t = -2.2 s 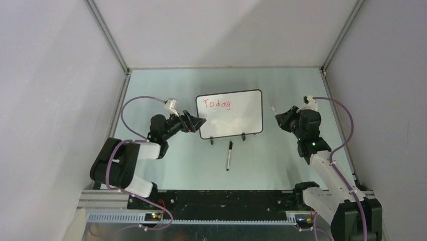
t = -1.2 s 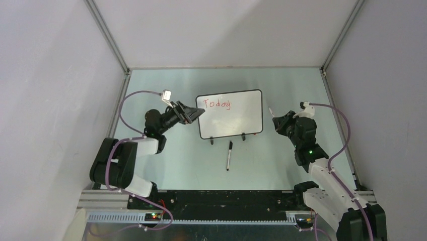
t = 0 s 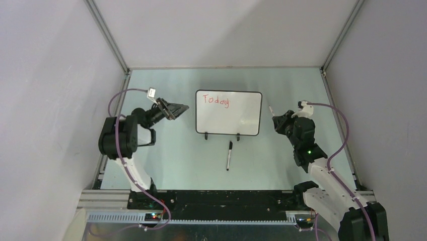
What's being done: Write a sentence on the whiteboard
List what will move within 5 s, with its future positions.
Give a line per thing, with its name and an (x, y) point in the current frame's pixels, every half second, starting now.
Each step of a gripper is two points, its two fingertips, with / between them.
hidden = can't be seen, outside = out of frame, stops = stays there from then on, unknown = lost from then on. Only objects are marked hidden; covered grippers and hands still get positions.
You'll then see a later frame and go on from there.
red marker with white barrel: (274, 117) (274, 117) (274, 117) (272, 116) (272, 116) (271, 116) (268, 116) (265, 115) (259, 117) (251, 120) (249, 120)
robot's left gripper: (184, 105)/(188, 106) (196, 104)/(199, 104) (201, 107)/(202, 107) stops
robot's right gripper: (275, 117)/(276, 118) (275, 117)/(276, 117) (274, 117)/(275, 117) (273, 117)/(274, 117) (272, 117)/(273, 117) (272, 116)/(273, 116) (267, 114)/(268, 114) (262, 119)/(263, 119) (263, 117)/(264, 117) (251, 122)/(252, 122) (249, 122)/(250, 122)

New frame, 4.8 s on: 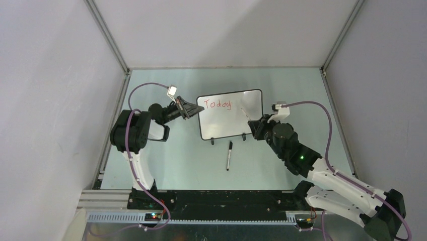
red marker with white barrel: (250, 120) (249, 119) (246, 118) (242, 116) (238, 117) (240, 122) (241, 126) (242, 127) (239, 127) (233, 132) (228, 135)
robot's left gripper: (203, 107)/(204, 107) (203, 107)/(204, 107) (203, 107)/(204, 107) (204, 107)/(204, 107) (204, 107)/(204, 107) (203, 106)/(204, 107) (192, 109)/(196, 112) (199, 111)/(209, 123) (205, 123)/(215, 140) (210, 120)/(221, 140) (217, 122)/(226, 142)
robot's right gripper: (250, 121)/(251, 121) (249, 121)/(251, 121) (248, 120)/(249, 120) (241, 118)/(242, 118) (236, 114)/(237, 114) (243, 124)/(244, 124) (243, 130)/(245, 130) (244, 130)/(245, 130) (243, 125)/(244, 125) (233, 134)/(234, 134) (227, 136)/(229, 135)

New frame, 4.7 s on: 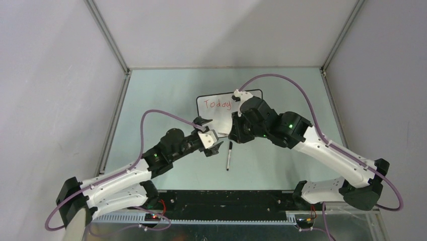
robot's left gripper: (213, 121)/(223, 141) (221, 124)/(229, 143) (227, 126)/(233, 141) (230, 131)/(231, 134) (233, 134)/(233, 135) stops
robot's right gripper: (231, 136)/(232, 136) (226, 133)/(227, 133) (230, 131)/(231, 131) (231, 132)/(232, 131) (231, 125)/(234, 125) (231, 126)/(237, 124) (230, 124)/(235, 122) (232, 125)/(237, 124) (233, 128)/(237, 126) (234, 128)/(235, 127) (231, 130)/(235, 129)

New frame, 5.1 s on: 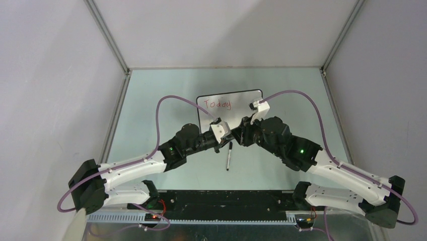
red marker with white barrel: (234, 133) (235, 132) (247, 124) (241, 118) (238, 117) (238, 119) (239, 119) (239, 119) (238, 120) (236, 119) (233, 120)
robot's left gripper: (236, 135)/(237, 135) (232, 127)/(239, 142) (197, 108)/(212, 120) (172, 97)/(184, 98) (174, 102)/(184, 101) (179, 104)/(186, 104) (167, 110)/(182, 110) (167, 114)/(181, 112) (183, 107)/(192, 108) (191, 100)/(196, 102) (194, 101)/(199, 103)
robot's right gripper: (231, 131)/(234, 129) (233, 130)/(235, 129) (248, 122)/(249, 122) (242, 116)/(243, 116) (237, 116)/(238, 116) (239, 117)/(240, 117) (240, 117)/(241, 117) (240, 118)/(241, 117) (238, 119)/(239, 119) (237, 117)/(238, 117) (232, 117)/(233, 117)

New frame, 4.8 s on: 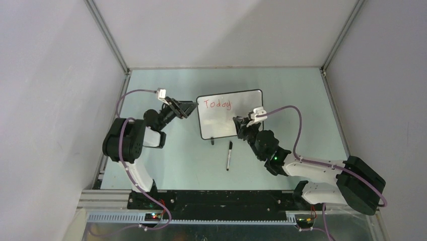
red marker with white barrel: (235, 118) (232, 122) (236, 119) (228, 125) (224, 127) (223, 127) (223, 128) (223, 129) (224, 129) (225, 128) (232, 126)
robot's left gripper: (192, 101)/(197, 103) (193, 104)/(198, 106) (194, 111)/(204, 121) (210, 119)/(221, 134) (217, 122)/(223, 132) (223, 130)/(223, 130) (223, 129)/(223, 129) (224, 131)/(224, 131) (225, 133)/(225, 133) (224, 130)/(226, 135) (202, 111)/(213, 121)
robot's right gripper: (235, 117)/(236, 116) (230, 120)/(231, 120) (239, 114)/(240, 114) (225, 122)/(226, 122) (221, 127)/(222, 126) (220, 127)/(221, 126) (222, 130)/(225, 129) (223, 130)/(227, 129) (221, 129)/(225, 127) (223, 128)/(224, 128) (233, 124)/(234, 123)

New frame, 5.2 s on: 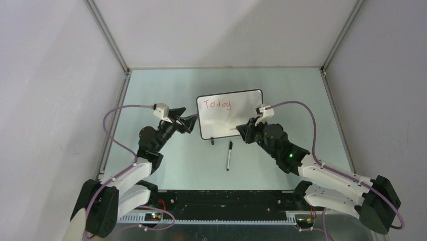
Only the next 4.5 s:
robot's left gripper: (185, 108)/(198, 114) (175, 108)/(186, 108) (170, 107)/(181, 106) (176, 106)/(186, 106) (181, 105)/(188, 105) (184, 100)/(190, 99) (175, 91)/(187, 92) (186, 97)/(191, 97) (193, 96)/(196, 98) (200, 99)/(202, 100)

